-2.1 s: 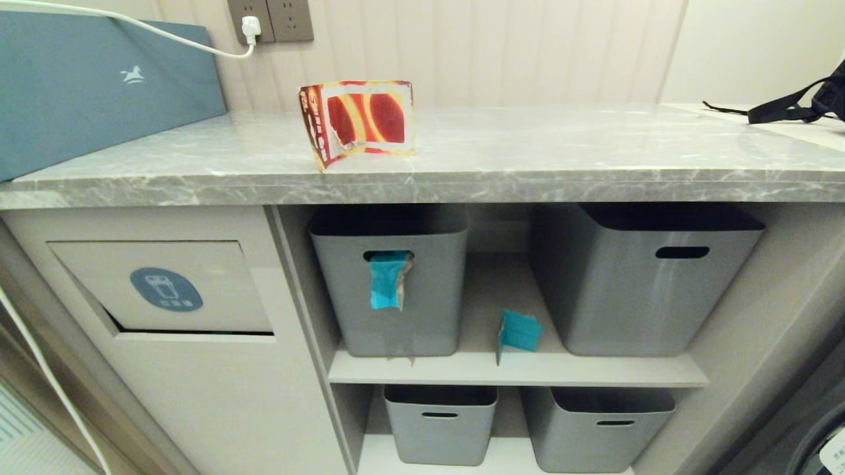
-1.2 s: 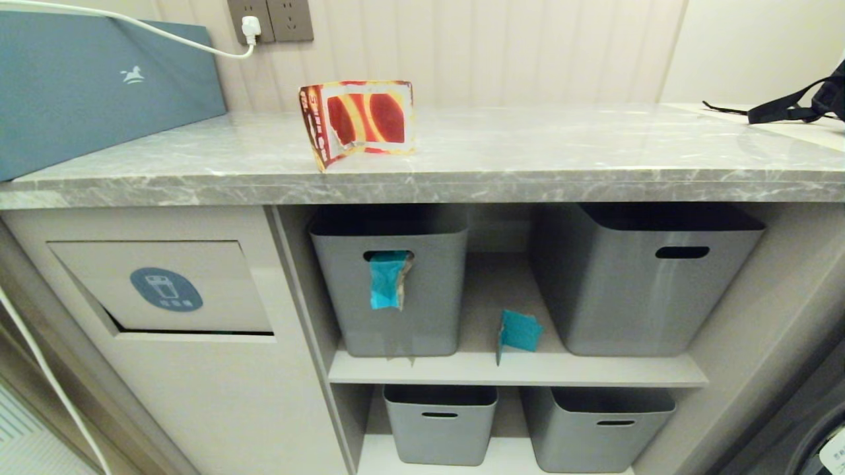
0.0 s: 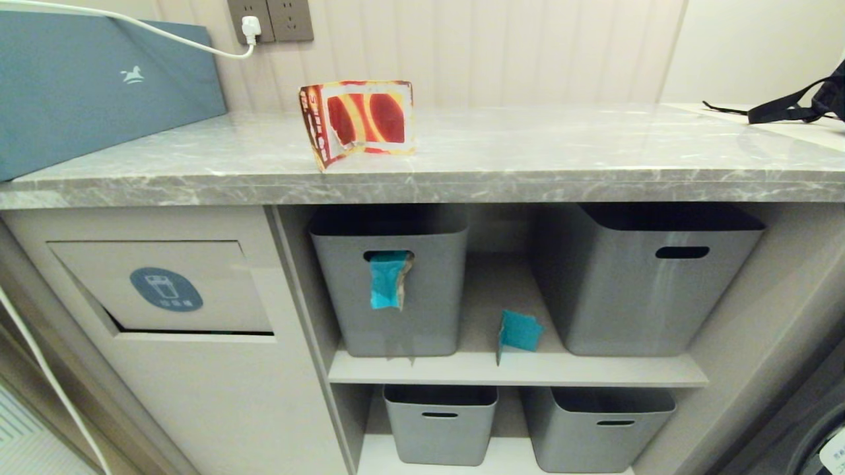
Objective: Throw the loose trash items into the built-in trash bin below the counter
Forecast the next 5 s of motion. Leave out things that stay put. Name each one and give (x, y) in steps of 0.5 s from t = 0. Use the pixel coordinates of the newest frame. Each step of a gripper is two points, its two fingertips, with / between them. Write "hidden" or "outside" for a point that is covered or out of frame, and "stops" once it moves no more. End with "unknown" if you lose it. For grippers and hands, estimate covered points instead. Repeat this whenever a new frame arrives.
red and white snack wrapper: (357, 123) (357, 123) (358, 135) (363, 169) (369, 203) (374, 235) stops
trash bin flap with blue sticker: (164, 286) (164, 287) (168, 294) (178, 314) (189, 333) (199, 351) stops
robot's left gripper: outside outside outside outside outside outside outside (116, 380)/(118, 382) (193, 317)/(194, 319) (255, 268)/(257, 269) (280, 252)/(304, 273)

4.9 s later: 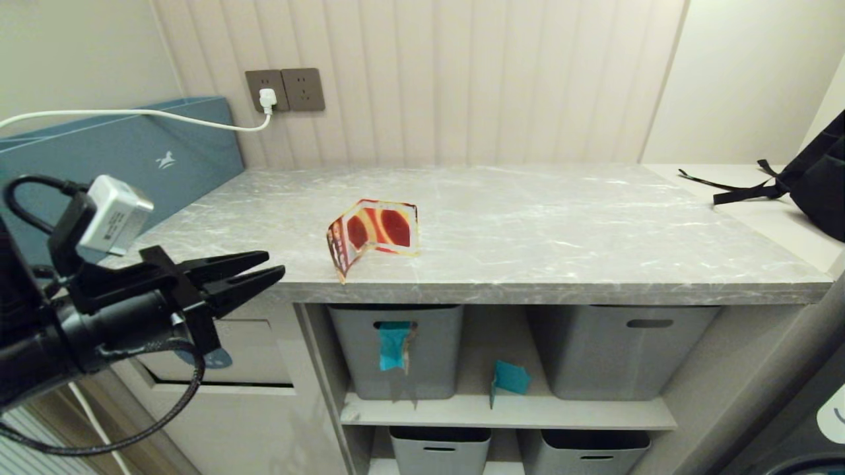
red and white snack wrapper: (374, 235) (374, 235) (374, 235) (373, 235) (367, 231) (323, 241) (237, 270) (112, 352) (88, 438) hidden hidden
robot's left gripper: (277, 252)/(293, 266) (283, 246)/(321, 279) (311, 229)/(354, 263) (342, 224)/(380, 248) (365, 232)/(367, 233) (347, 235)/(348, 236) (258, 265)/(260, 266) (104, 342)/(107, 344) (41, 470)/(44, 472) outside outside

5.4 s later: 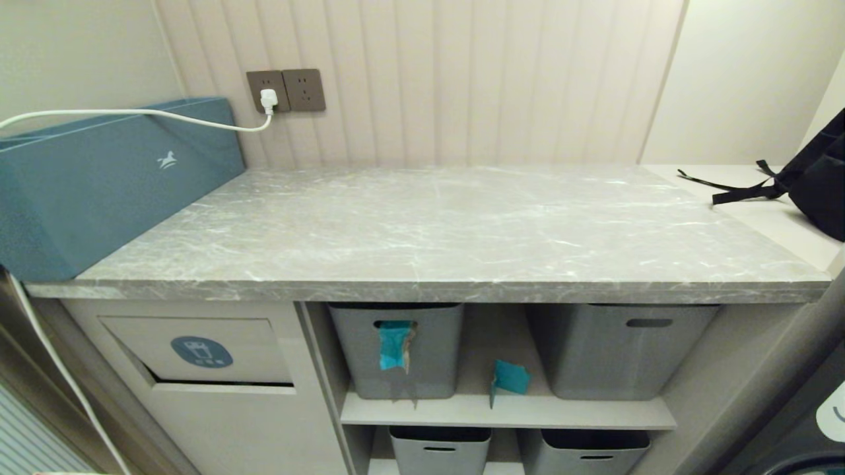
red and white snack wrapper: hidden hidden hidden (55, 447) (69, 399) (110, 342) (148, 310) (163, 301) (180, 295) (199, 294) (219, 293)
trash bin flap with blue sticker: (199, 350) (184, 324) (165, 292) (164, 288) (163, 286) (162, 286) (163, 284) (163, 277) (164, 271) (164, 265) (165, 260)
robot's left gripper: outside outside outside outside (37, 404)/(40, 403) (104, 351)/(106, 350) (141, 317)/(142, 315) (161, 306)/(161, 304) (209, 285)/(209, 284) (238, 275)/(238, 274) (235, 299)/(236, 269)

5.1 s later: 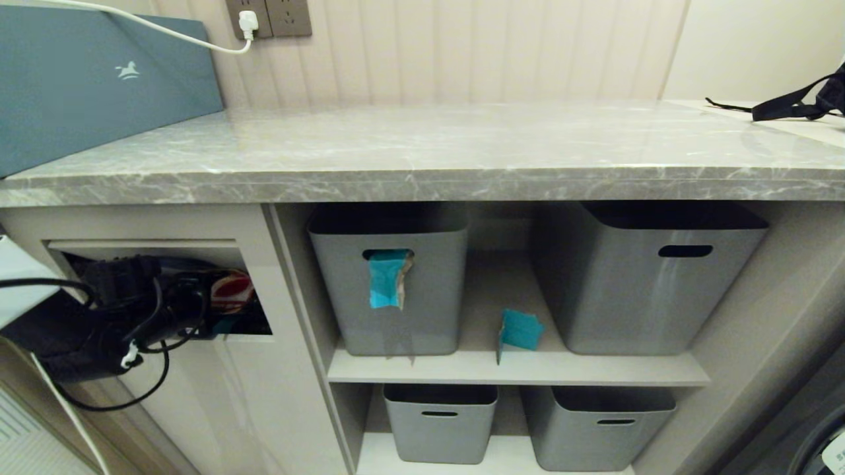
red and white snack wrapper: (224, 293) (219, 293) (213, 293) (210, 295) (218, 305) (249, 295) (257, 305) hidden hidden hidden hidden
trash bin flap with blue sticker: (165, 259) (165, 258) (164, 257) (164, 258) (165, 265) (168, 259) (172, 257) (167, 271) (164, 283) stops
robot's left gripper: (233, 302)/(234, 268) (217, 328)/(220, 283) (210, 323)/(213, 273) (191, 310)/(208, 261) (188, 314)/(222, 275) (181, 277)/(232, 258) (179, 266)/(236, 257) (169, 288)/(228, 275) (147, 320)/(198, 304) (137, 328)/(138, 328) (91, 336)/(93, 336)

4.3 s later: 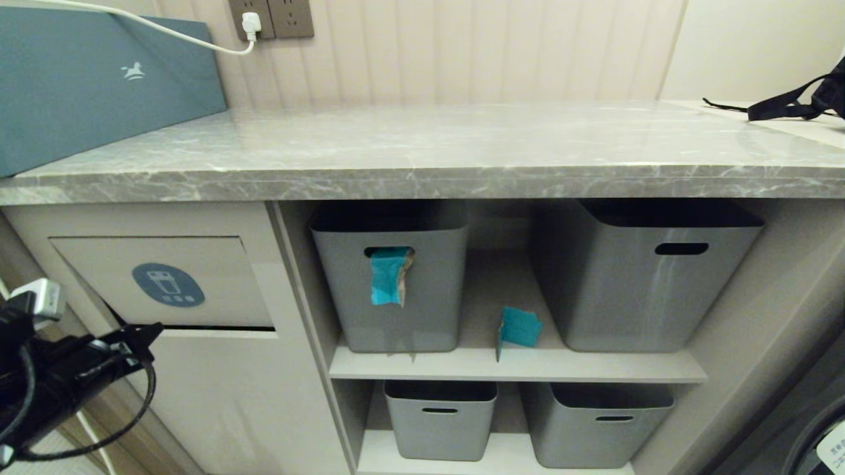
robot's left gripper: (136, 326)/(166, 317) (103, 337)/(105, 337) (69, 351)/(72, 351) (112, 468)/(114, 470) outside outside (27, 468)/(30, 469) outside outside outside outside

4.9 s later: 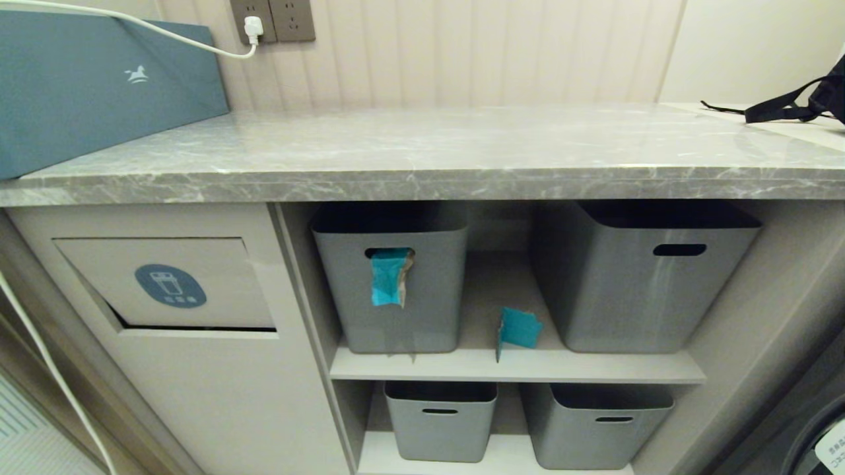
trash bin flap with blue sticker: (168, 282) (164, 285) (108, 327) (32, 407) (23, 418) (22, 418) (22, 418) (49, 380) (69, 352) stops

